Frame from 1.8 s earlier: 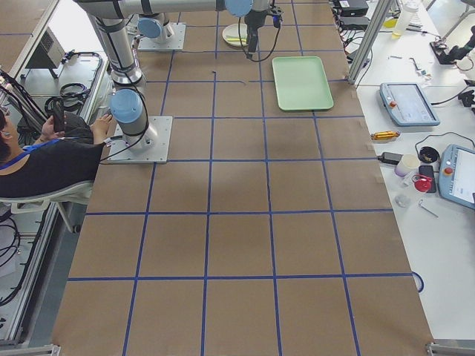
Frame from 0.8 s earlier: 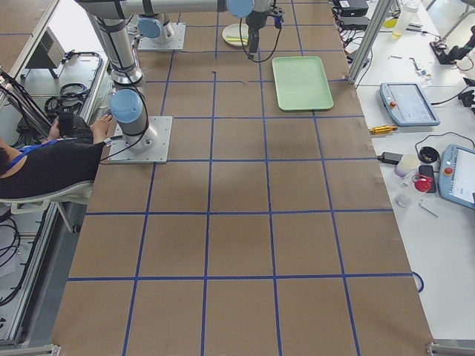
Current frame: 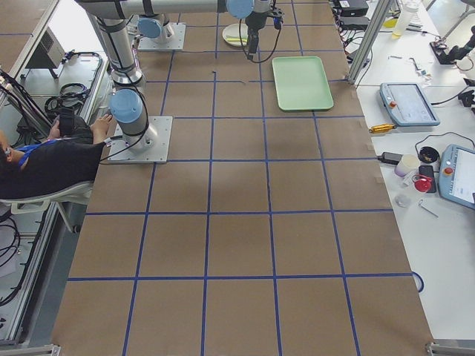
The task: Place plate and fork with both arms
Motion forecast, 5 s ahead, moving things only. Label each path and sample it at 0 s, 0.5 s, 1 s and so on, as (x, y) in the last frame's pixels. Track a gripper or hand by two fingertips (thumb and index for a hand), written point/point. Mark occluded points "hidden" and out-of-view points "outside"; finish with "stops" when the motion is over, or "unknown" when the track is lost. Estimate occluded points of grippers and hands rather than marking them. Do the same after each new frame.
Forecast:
white plate: (237, 34) (237, 34) (237, 34) (237, 34) (237, 34) (237, 34) (238, 33) (245, 28) (263, 33) (289, 44) (299, 57)
yellow fork: (238, 39) (238, 39) (238, 39) (238, 39) (238, 39) (238, 39) (239, 38) (245, 33) (262, 38) (288, 50) (298, 64)
pale green spoon: (238, 33) (238, 33) (238, 33) (238, 33) (238, 33) (238, 33) (238, 33) hidden hidden (296, 50) (297, 58)
robot's left gripper: outside/(256, 3) outside/(256, 4) outside/(254, 3) outside/(252, 7) (243, 10)/(243, 17) (238, 18)/(237, 22) (236, 22)/(236, 24) (243, 17)/(243, 18) (256, 13)/(257, 13) (282, 28)/(282, 29) (292, 54)/(293, 55)
robot's right gripper: (249, 45)/(250, 59) (249, 45)/(249, 59) (249, 47)/(250, 60) (250, 49)/(250, 63) (249, 52)/(249, 66) (248, 54)/(248, 67) (247, 56)/(247, 69) stops

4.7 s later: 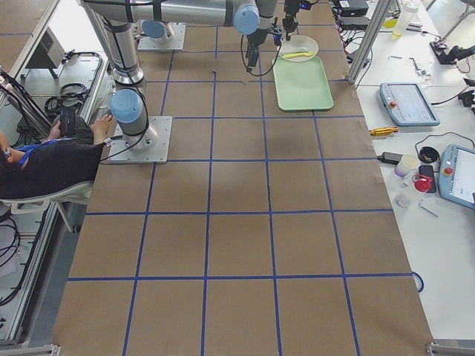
white plate: (298, 48) (299, 62) (300, 76) stops
yellow fork: (298, 55) (298, 69) (299, 83) (299, 85) (299, 85) (299, 85) (299, 85) (299, 85) (300, 84) stops
pale green spoon: (296, 50) (297, 63) (297, 77) stops
robot's left gripper: (288, 39)/(288, 40) (292, 60)/(292, 60) (291, 66)/(291, 66) (292, 54)/(296, 58) (281, 16)/(282, 24) outside outside/(263, 0) stops
robot's right gripper: (248, 58)/(248, 71) (247, 58)/(248, 71) (248, 58)/(249, 71) (266, 59)/(266, 72) (295, 61)/(293, 74) (300, 66)/(299, 78) (297, 74)/(296, 82) (297, 79)/(296, 86) (296, 81)/(296, 88) (295, 85)/(295, 88) (298, 80)/(298, 82)

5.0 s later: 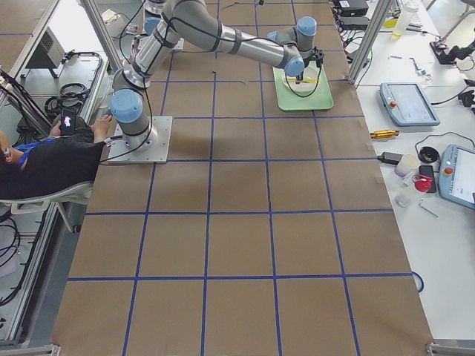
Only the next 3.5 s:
yellow fork: (301, 81) (301, 87) (301, 93) (301, 98) stops
black smartphone: (68, 122) (63, 117) (59, 112) (53, 107) (47, 101) (41, 96) (36, 94) (32, 95)
hand on the left: (61, 122)/(62, 119) (57, 118)/(59, 116) (52, 114)/(55, 113) (48, 111)/(50, 109) (42, 108)/(42, 105) (36, 105)/(34, 100) (26, 100)/(24, 94) (15, 93)/(14, 87)
hand on the right: (99, 119)/(111, 116) (100, 117)/(111, 114) (101, 115)/(111, 112) (97, 114)/(105, 108) (76, 111)/(81, 100) (55, 109)/(57, 92) (46, 106)/(48, 86) (41, 104)/(43, 82)
robot's right gripper: (297, 81)/(297, 83) (301, 78)/(301, 79) (299, 92)/(299, 94) (298, 93)/(298, 98) (290, 76)/(293, 91) (272, 54)/(275, 69) (265, 45)/(267, 60) (265, 47)/(267, 61)

